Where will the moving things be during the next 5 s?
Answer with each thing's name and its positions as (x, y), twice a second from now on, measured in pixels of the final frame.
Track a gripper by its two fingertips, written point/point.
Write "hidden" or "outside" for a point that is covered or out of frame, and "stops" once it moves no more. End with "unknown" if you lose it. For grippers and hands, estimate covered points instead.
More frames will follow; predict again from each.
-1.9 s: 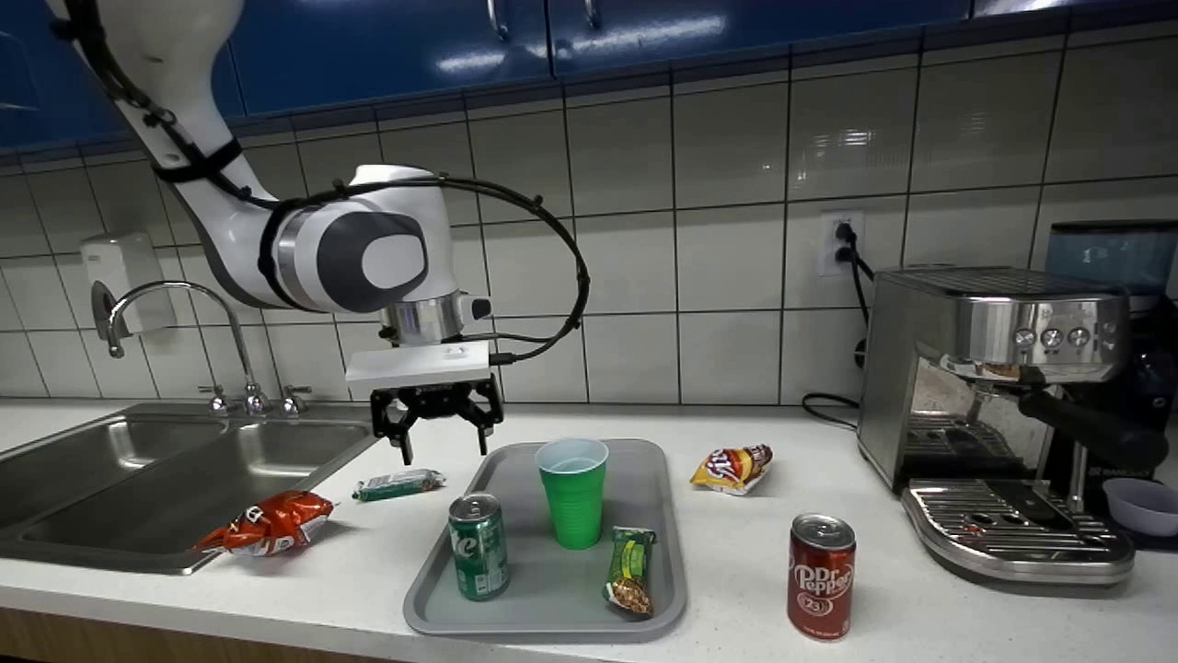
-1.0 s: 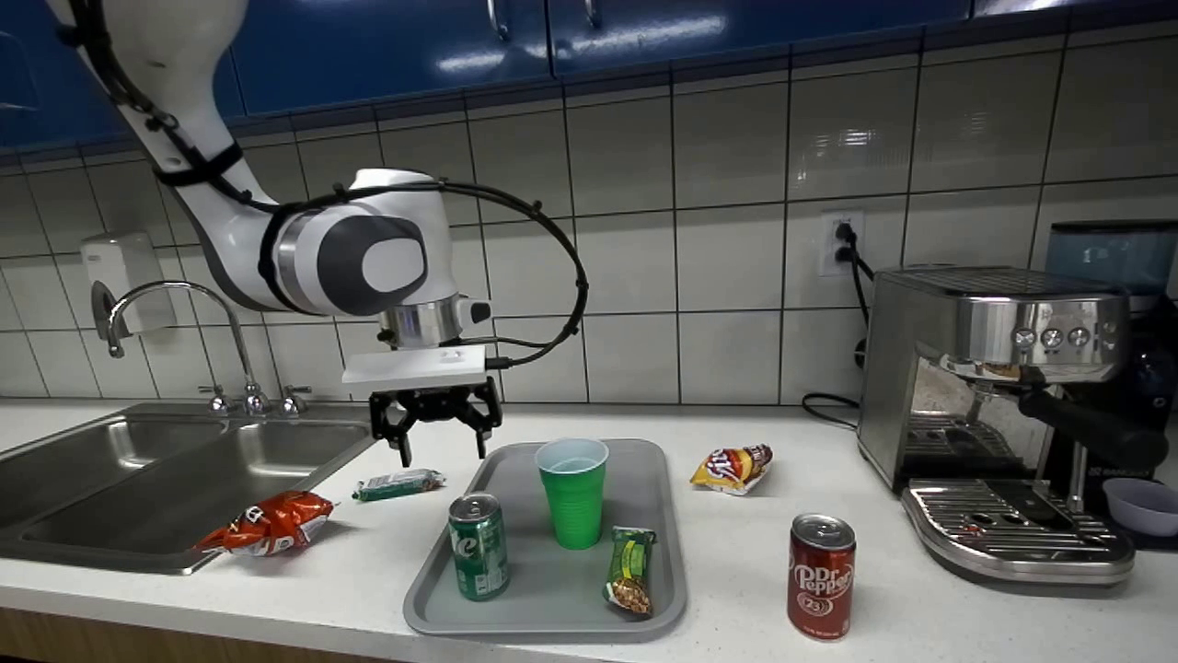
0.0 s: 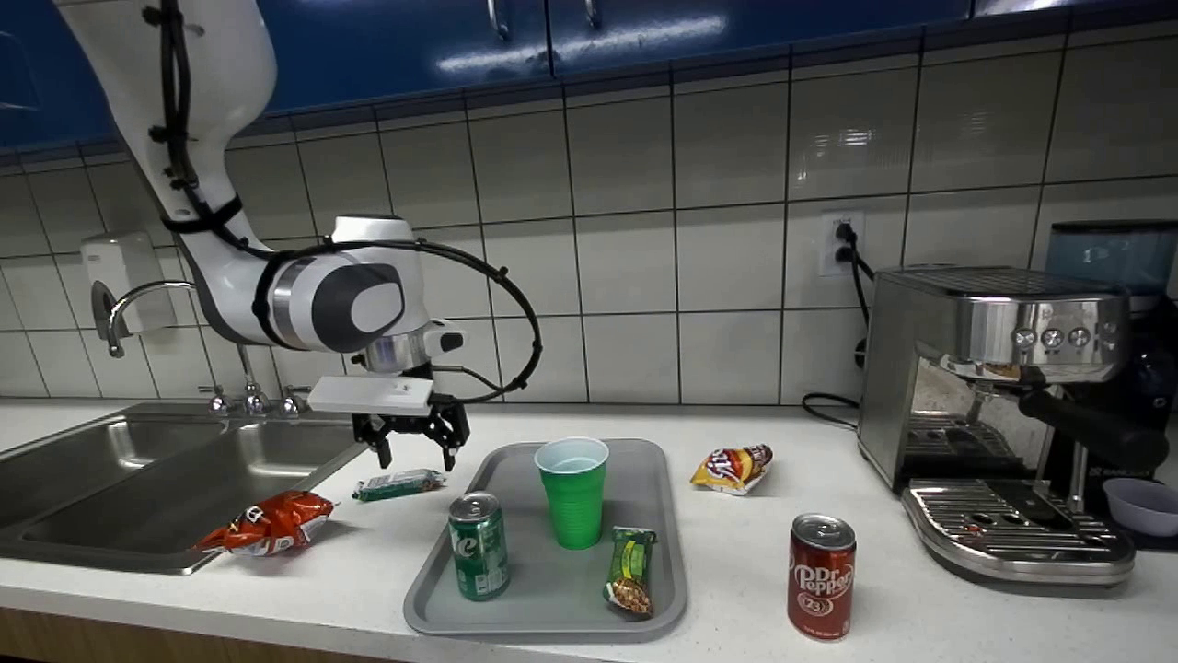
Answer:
green wrapped snack bar: (399, 484) (399, 484) (399, 484) (399, 484) (399, 484) (399, 484) (399, 484) (398, 486) (399, 486) (413, 472) (429, 455)
gripper: (448, 466)/(388, 466) (442, 469)/(387, 464) (440, 469)/(386, 465) (421, 475)/(373, 466) (425, 482)/(384, 470) (424, 482)/(388, 468) (421, 484)/(388, 470) (419, 488)/(393, 476) (414, 487)/(401, 481) (423, 482)/(411, 475) (440, 458)/(428, 452)

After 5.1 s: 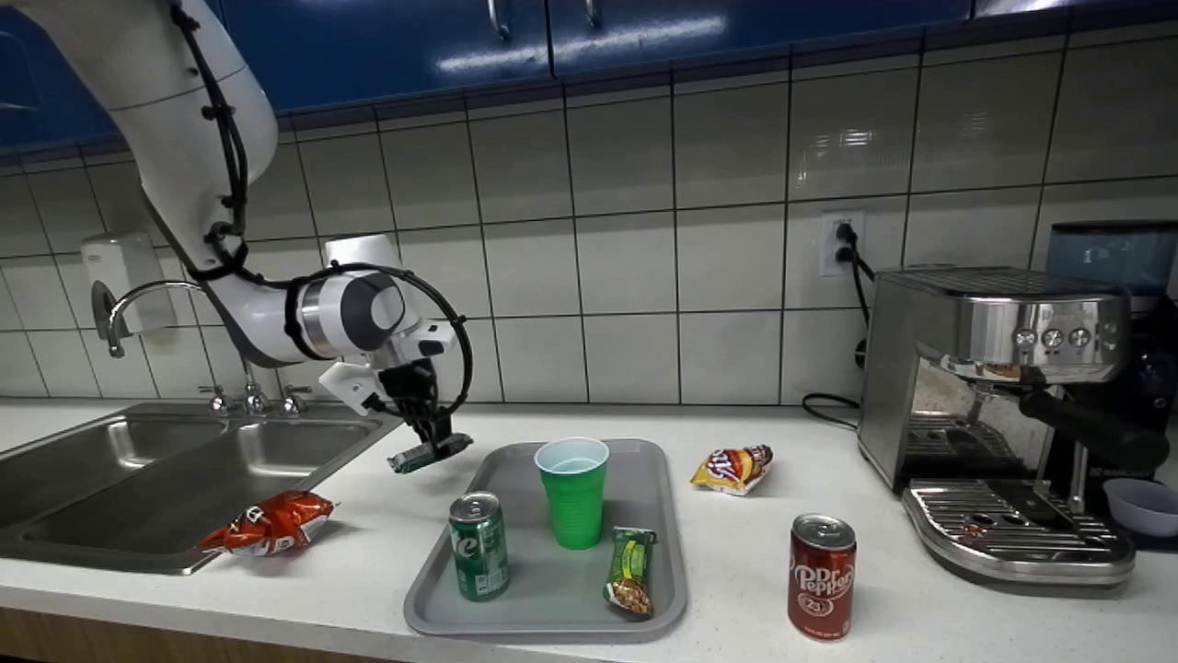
green wrapped snack bar: (431, 453) (461, 443) (504, 451) (517, 465) (525, 478) (528, 487) (528, 491) stops
gripper: (443, 455)/(431, 449) (473, 445)/(462, 439) (516, 455)/(506, 447) (529, 467)/(520, 459) (534, 485)/(524, 476) (532, 493)/(522, 485) (527, 490)/(508, 473) (503, 464)/(477, 447) (468, 461)/(434, 449) (433, 467)/(393, 458) (422, 463)/(375, 455)

